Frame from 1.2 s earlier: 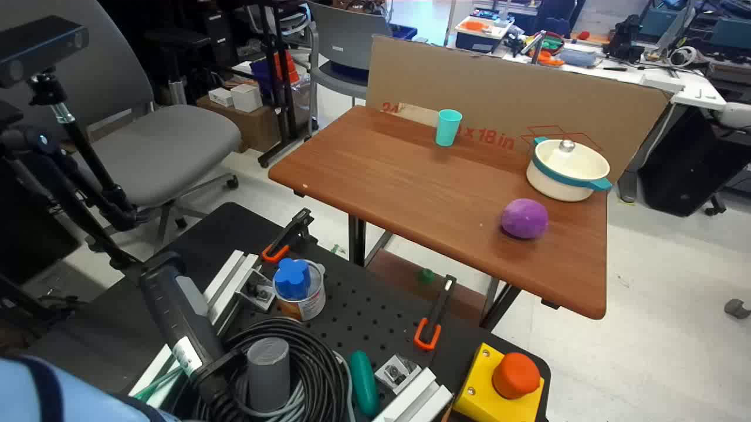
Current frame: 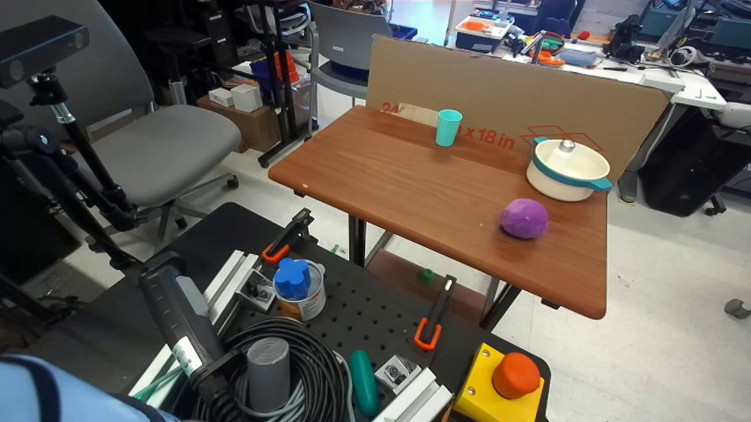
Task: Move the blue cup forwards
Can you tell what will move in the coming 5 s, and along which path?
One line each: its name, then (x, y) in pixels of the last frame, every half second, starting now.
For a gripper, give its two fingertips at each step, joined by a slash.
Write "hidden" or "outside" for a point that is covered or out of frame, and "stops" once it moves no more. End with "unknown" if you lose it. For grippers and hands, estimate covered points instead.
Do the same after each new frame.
teal plastic cup: (447, 128) (447, 128) (447, 128) (447, 128) (447, 128) (445, 127) (431, 121) (406, 120) (395, 144) (386, 166) (388, 166)
gripper: outside (428, 38)/(377, 12) (455, 76)/(416, 59) (470, 101)/(435, 87) (464, 121)/(431, 107) (457, 128)/(434, 122) (450, 125)/(434, 122) (418, 119)/(399, 115) (392, 155)/(373, 151) (400, 167)/(376, 164) (403, 177)/(355, 174)

